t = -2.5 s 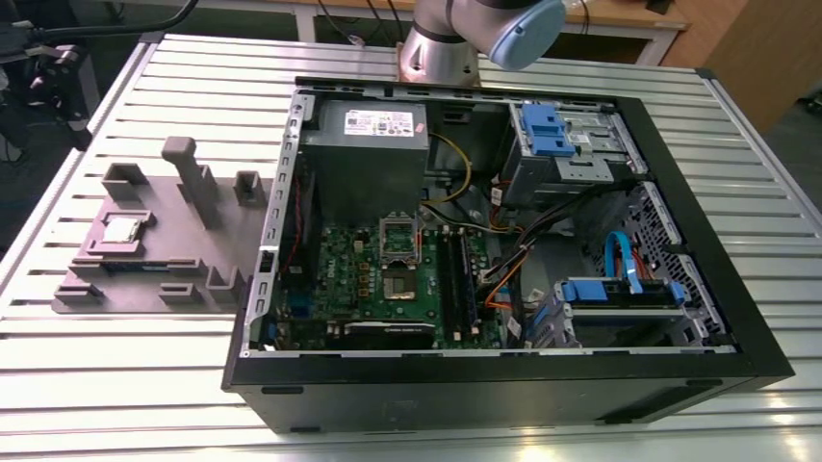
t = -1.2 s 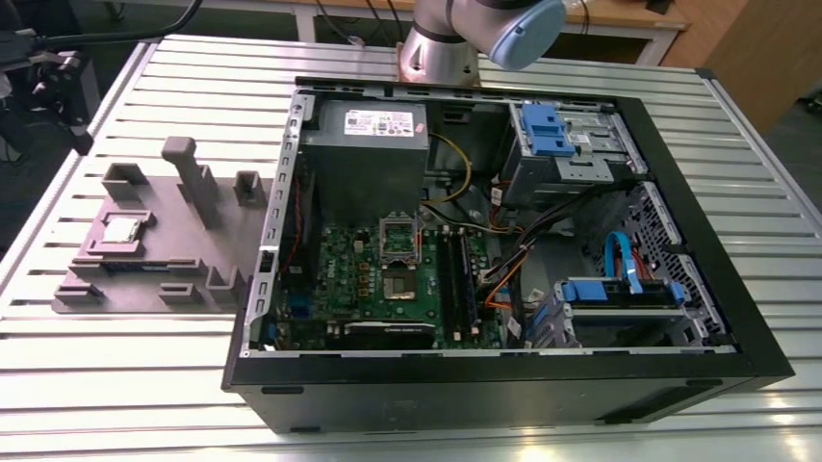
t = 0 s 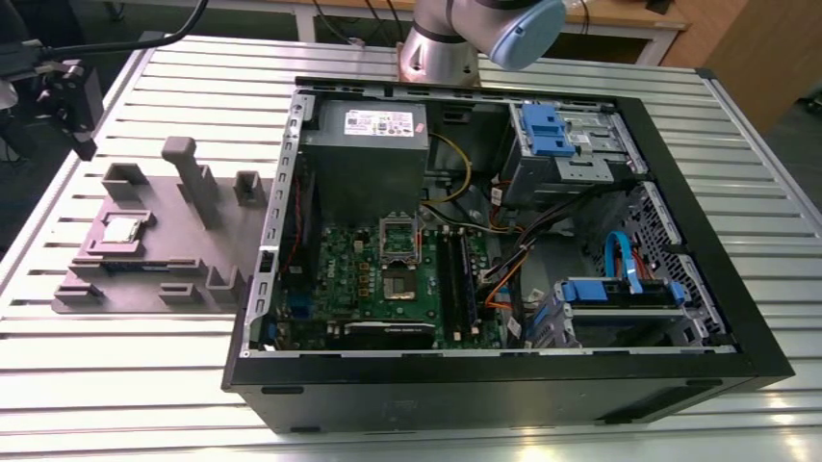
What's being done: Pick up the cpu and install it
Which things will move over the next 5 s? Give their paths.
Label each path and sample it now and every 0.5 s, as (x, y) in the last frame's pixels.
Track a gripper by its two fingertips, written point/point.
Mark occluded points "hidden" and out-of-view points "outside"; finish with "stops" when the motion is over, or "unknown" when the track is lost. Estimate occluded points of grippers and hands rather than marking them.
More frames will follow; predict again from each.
gripper: (89, 164)/(34, 163) (89, 166)/(35, 165) (90, 167)/(36, 166) (91, 167)/(36, 166) (91, 168)/(37, 167) (92, 169)/(38, 168) (98, 170)/(33, 169) (107, 173)/(29, 172) (111, 178)/(33, 178) (115, 183)/(38, 184) (119, 189)/(44, 190)

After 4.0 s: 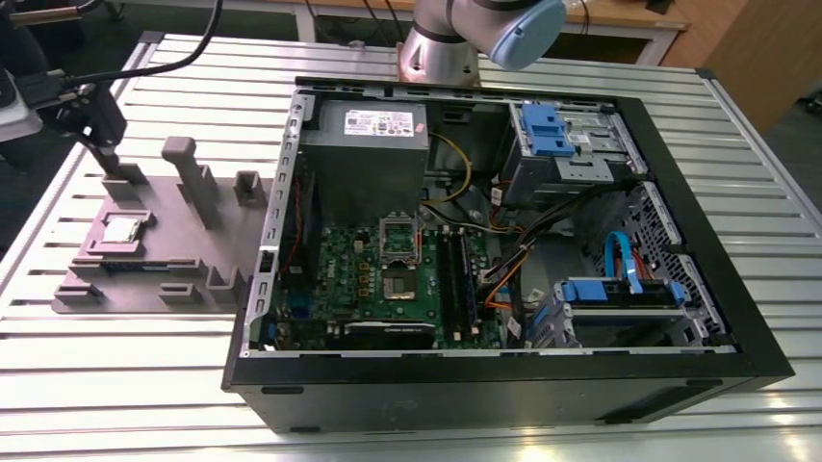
gripper: (111, 178)/(33, 178) (115, 183)/(38, 184) (119, 189)/(44, 190) (121, 191)/(46, 192) (121, 191)/(46, 192) (121, 191)/(46, 192) (121, 191)/(46, 192) (123, 194)/(49, 195) (127, 199)/(55, 200) (131, 205)/(60, 206) (135, 210)/(65, 211)

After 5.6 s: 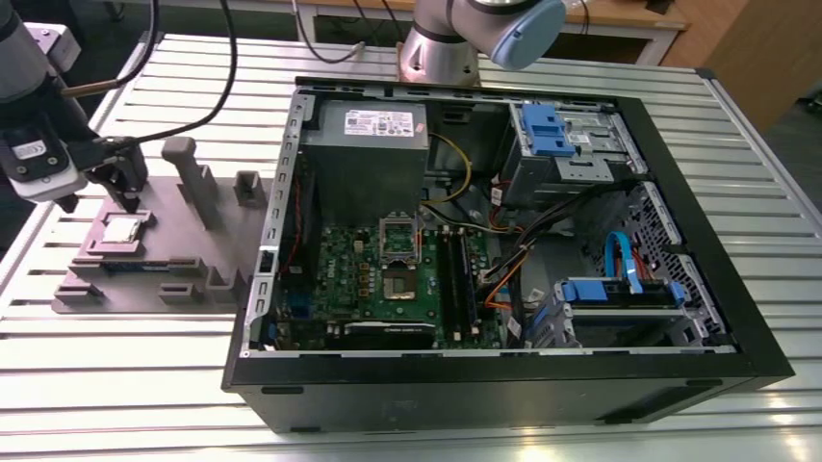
gripper: (137, 217)/(75, 218) (138, 222)/(83, 223) (141, 227)/(87, 228) (142, 230)/(89, 231) (142, 231)/(90, 232) (142, 231)/(90, 232) (143, 231)/(90, 232) (144, 231)/(92, 232) (145, 233)/(94, 234) (148, 236)/(97, 237) (149, 238)/(99, 239)

